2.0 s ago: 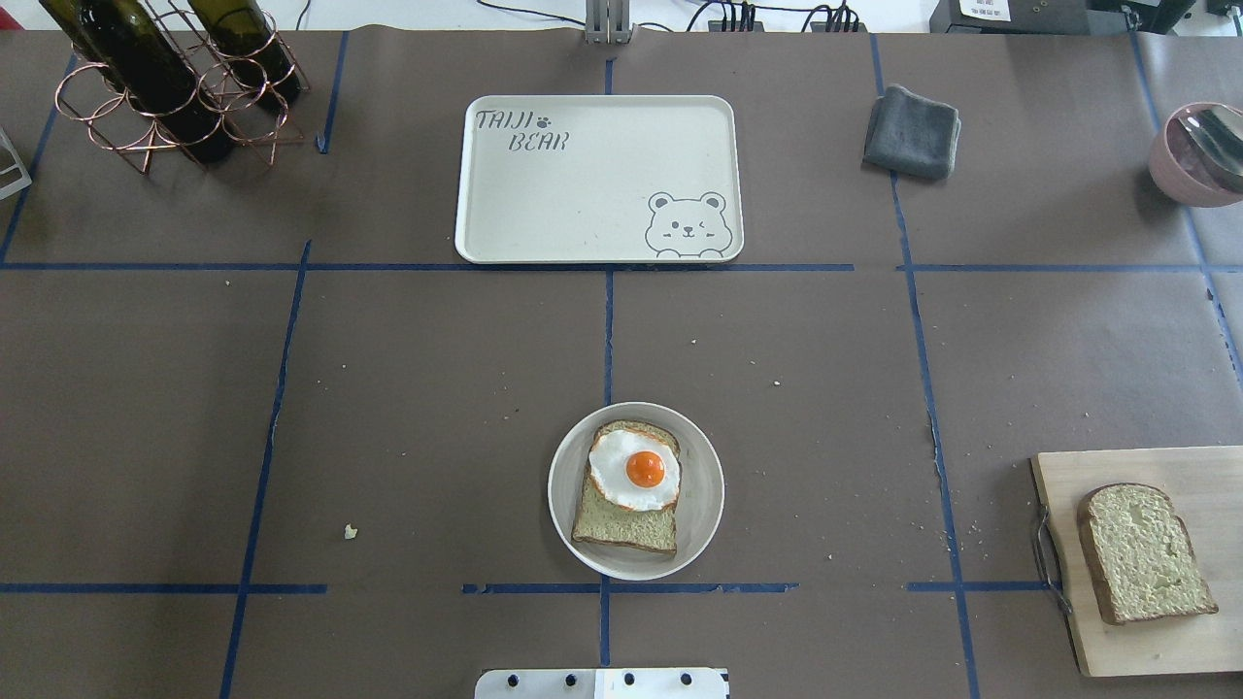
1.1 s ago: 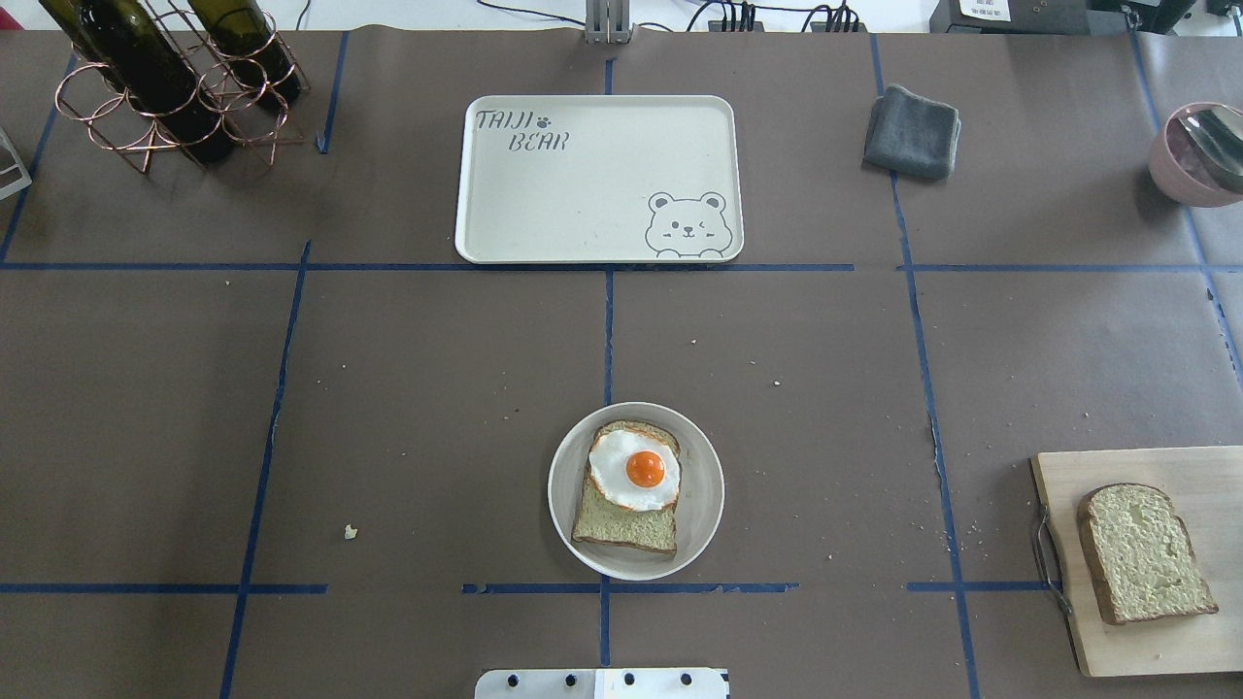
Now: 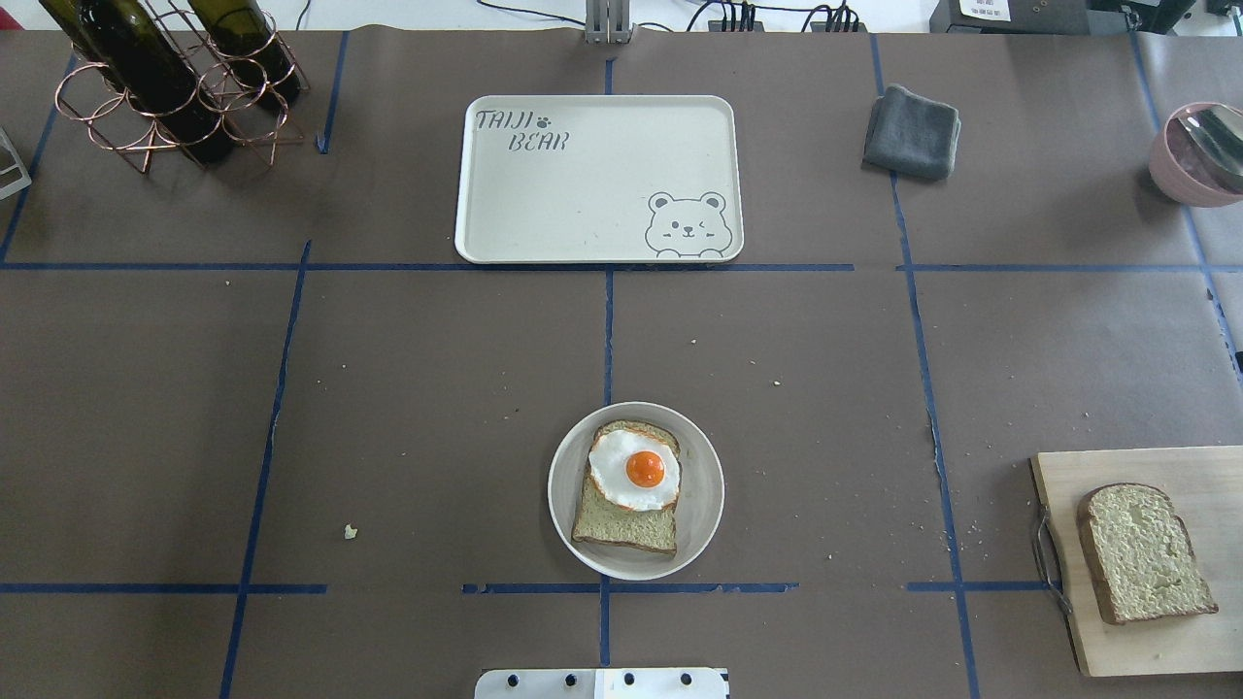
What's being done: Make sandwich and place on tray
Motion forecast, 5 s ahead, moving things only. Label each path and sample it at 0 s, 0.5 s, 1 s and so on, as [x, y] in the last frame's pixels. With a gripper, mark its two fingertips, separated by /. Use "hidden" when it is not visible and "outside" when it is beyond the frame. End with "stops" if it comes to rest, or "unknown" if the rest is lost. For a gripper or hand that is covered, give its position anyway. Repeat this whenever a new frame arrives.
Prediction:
plain bread slice: [1144, 553] [1144, 553] [1144, 553] [1144, 553] [1144, 553] [1144, 554] [1134, 566] [1097, 561] [1006, 509] [851, 452] [702, 443]
robot's right gripper: outside [1193, 454]/outside [1159, 485]/[1202, 483] [1146, 502]/[1187, 499] [1140, 505]/[1175, 501] [1149, 504]/[1154, 504] [1147, 511]/[1152, 511] [1130, 520]/[1132, 520] [1034, 457]/[1036, 456] [883, 396]/[885, 395] [729, 394]/[732, 394]

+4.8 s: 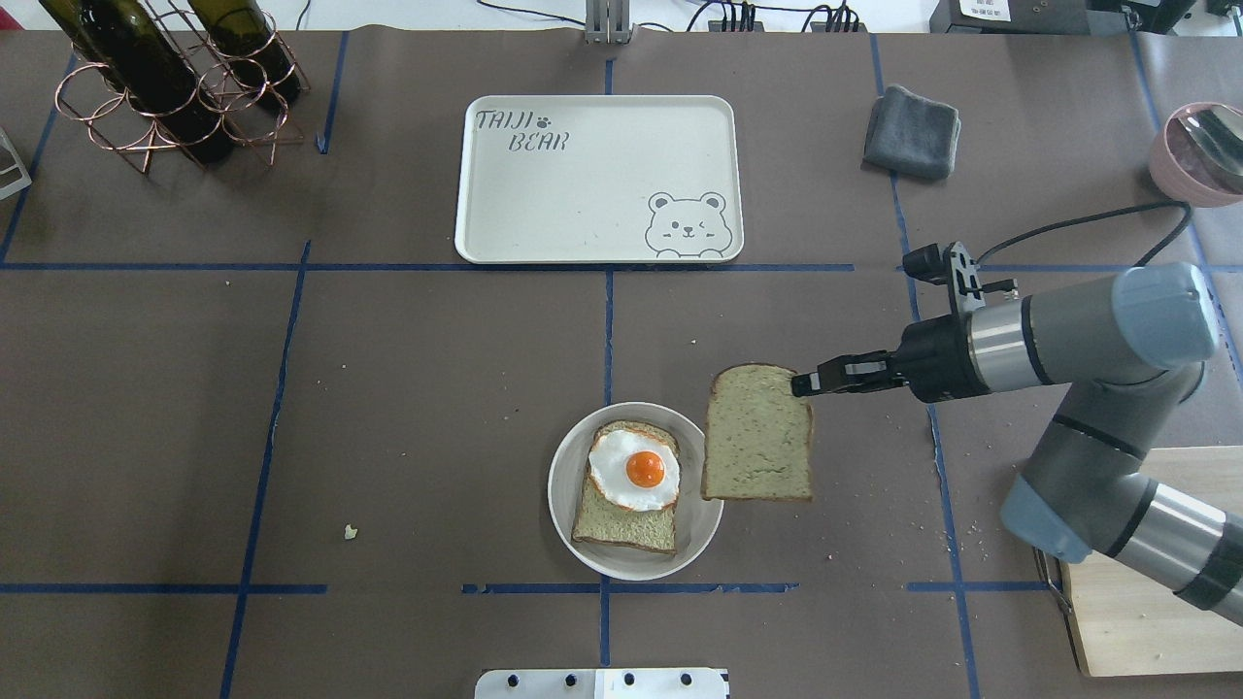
plain bread slice: [757, 433] [631, 456] [613, 476] [625, 476] stops
robot's left gripper: outside outside outside outside outside outside outside outside outside outside [130, 208]/[171, 246]
robot's right gripper: [795, 387]/[798, 387] [670, 412]/[674, 413] [657, 431]/[660, 432] [669, 432]/[672, 432] [664, 418]/[704, 423] [717, 357]/[778, 368] [812, 305]/[884, 308] [981, 291]/[1054, 276] [1219, 312]/outside outside outside

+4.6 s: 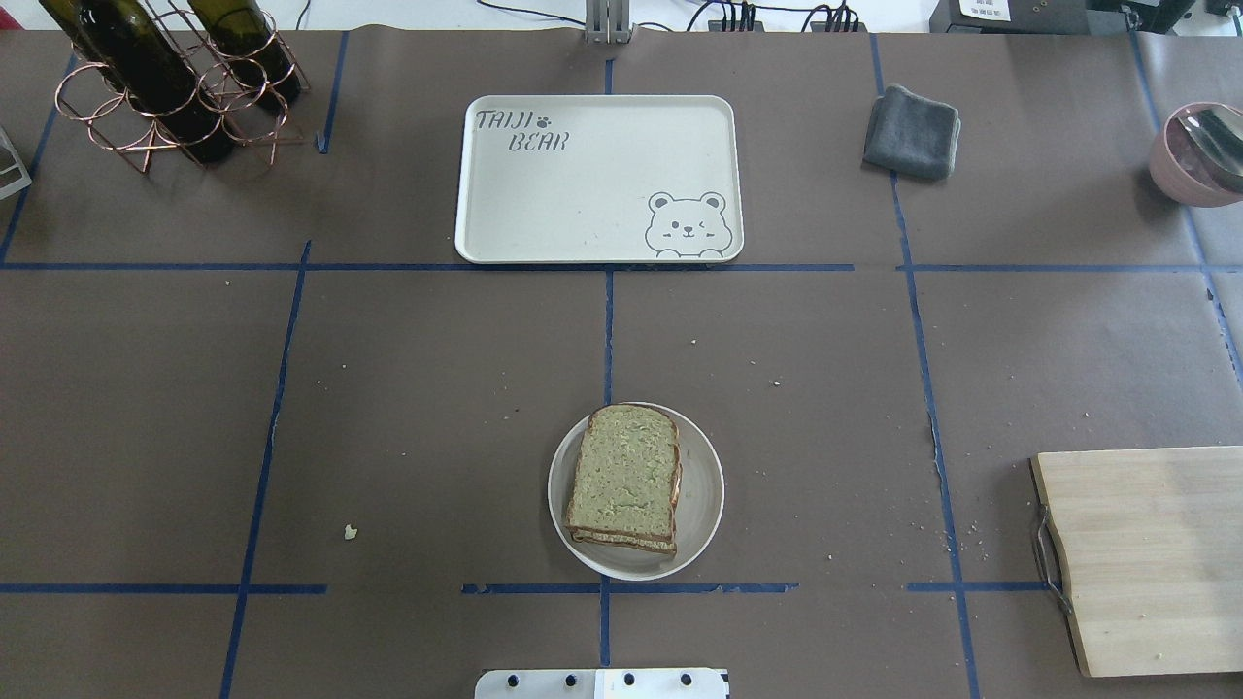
plain bread slice: [625, 474] [625, 474] [625, 474] [625, 474] [625, 474] [625, 474] [625, 474] [631, 483] [631, 462] [613, 378] [607, 301]
round white plate: [635, 491] [635, 491] [635, 491] [635, 491] [635, 491] [635, 491] [635, 491] [638, 492] [636, 465] [620, 385] [614, 309]
bread slice with fried egg: [629, 487] [629, 487] [629, 487] [629, 487] [629, 487] [629, 487] [629, 487] [633, 491] [633, 467] [619, 385] [614, 308]
robot's left gripper: outside [201, 242]/[246, 274] [356, 338]/[417, 349] [467, 414]/[519, 412] [507, 452]/[545, 450] [533, 481]/[562, 480] [545, 499]/[567, 499] [559, 498]/[566, 498] [562, 488]/[564, 487] [550, 423]/[552, 422] [535, 327]/[537, 325]

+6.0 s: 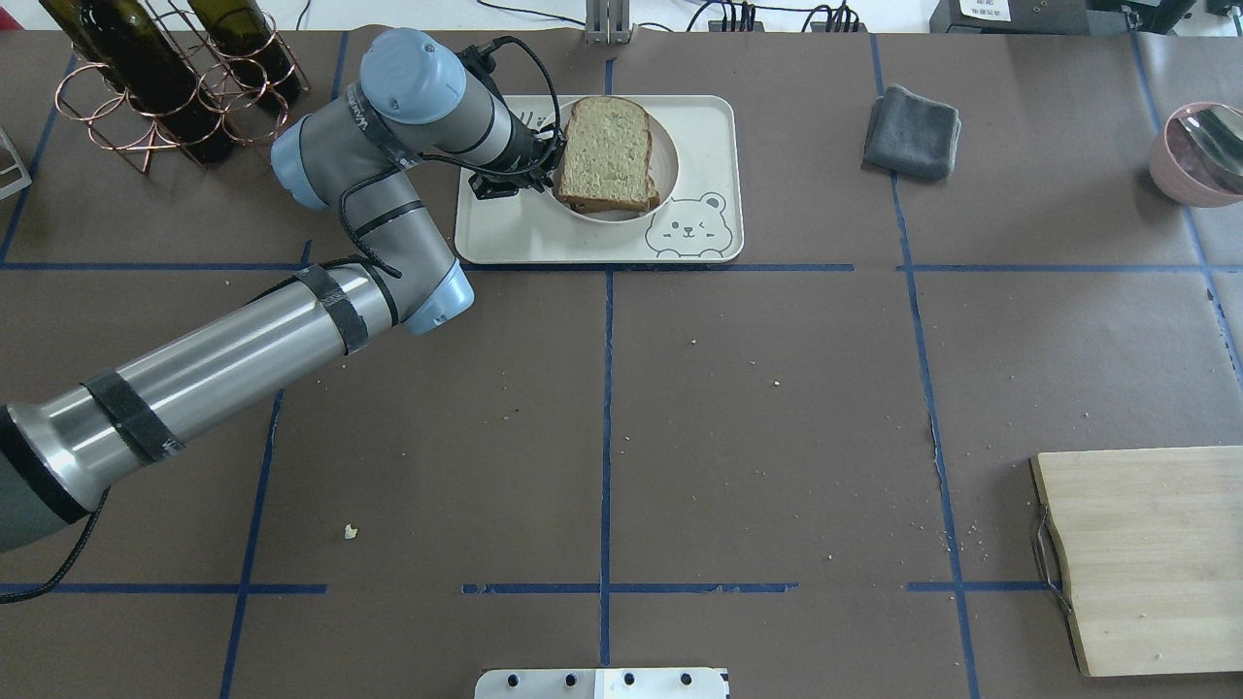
robot's left gripper: [547, 186]/[550, 184] [522, 166]/[559, 153] [417, 159]/[486, 143] [208, 162]/[282, 170] outside outside outside outside stops

